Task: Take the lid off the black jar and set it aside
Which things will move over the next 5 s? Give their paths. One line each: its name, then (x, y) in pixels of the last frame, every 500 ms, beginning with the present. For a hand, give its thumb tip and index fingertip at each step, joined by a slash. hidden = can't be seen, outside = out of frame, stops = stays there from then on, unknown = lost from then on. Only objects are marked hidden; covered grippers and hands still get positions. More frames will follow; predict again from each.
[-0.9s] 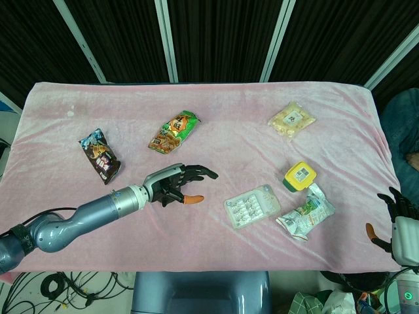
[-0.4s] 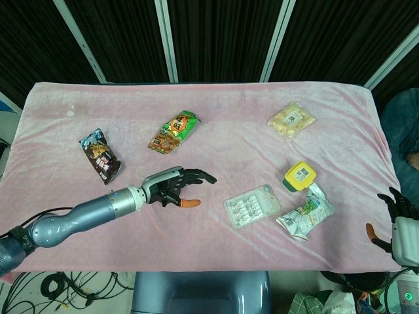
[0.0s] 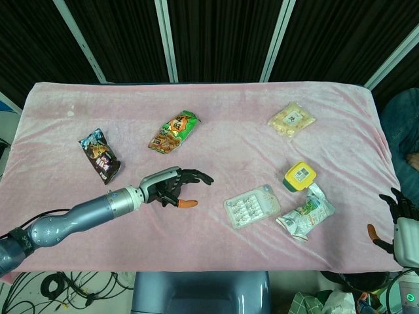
round black lid: (165, 185) (165, 185) (165, 185) (165, 185) (165, 185) (167, 184) (168, 184) (169, 184) (170, 181) (144, 198) (128, 208)
left robot hand: (197, 203)/(211, 184) (192, 200)/(204, 182) (173, 190)/(181, 172) (165, 188)/(173, 173) (160, 188)/(166, 175) (164, 186)/(168, 176) (166, 185)/(169, 178) (166, 184)/(170, 177) (171, 181)/(174, 174) (143, 198)/(146, 191) (125, 209)/(128, 202)

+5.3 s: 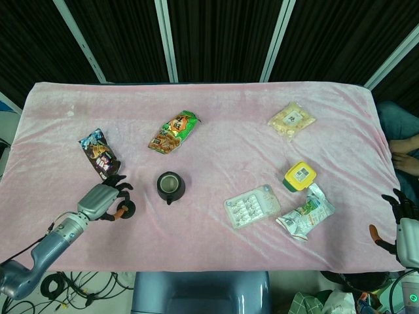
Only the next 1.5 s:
round black lid: (126, 209) (138, 213) stops
left robot hand: (123, 210)/(126, 203) (136, 213)/(139, 207) (136, 213)/(151, 191) (107, 203)/(120, 177)

